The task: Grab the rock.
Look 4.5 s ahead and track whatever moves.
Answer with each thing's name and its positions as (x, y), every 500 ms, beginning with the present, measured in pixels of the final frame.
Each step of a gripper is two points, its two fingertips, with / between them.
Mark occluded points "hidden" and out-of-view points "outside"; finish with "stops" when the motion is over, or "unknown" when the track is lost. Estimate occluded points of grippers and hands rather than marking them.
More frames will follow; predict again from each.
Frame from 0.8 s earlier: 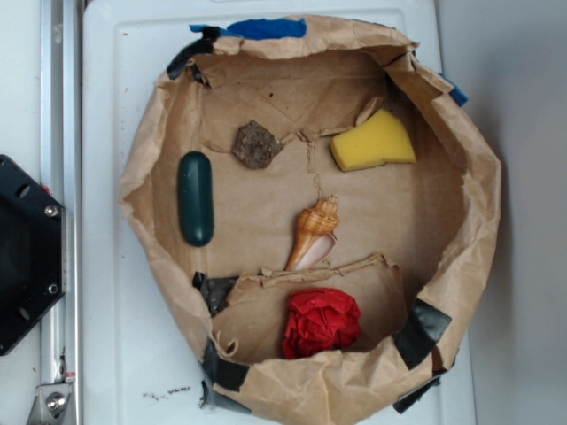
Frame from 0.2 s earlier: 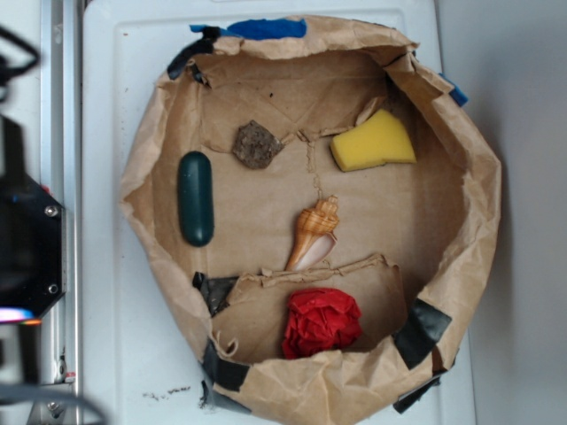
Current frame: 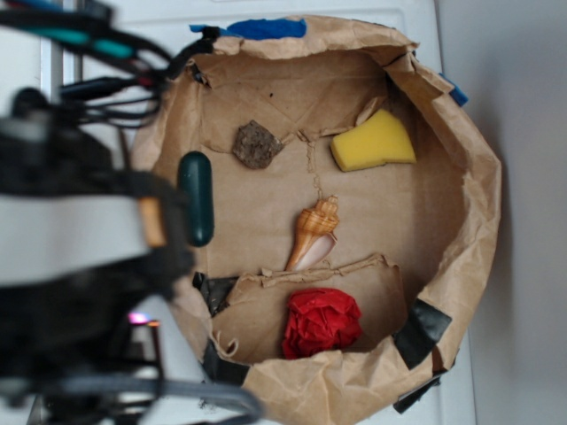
dark green capsule: (196, 198) (196, 198) (196, 198) (196, 198) (199, 198) (202, 197) (188, 193) (205, 200) (218, 205) (222, 205)
robot's right gripper: (111, 181)/(130, 322) (246, 111)/(225, 228) (313, 113)/(266, 222) (323, 123)/(299, 223) (295, 137)/(269, 209) (273, 124)/(246, 187) (259, 137)/(238, 184) (246, 131)/(224, 180) (278, 134)/(265, 197) (276, 155)/(282, 228)

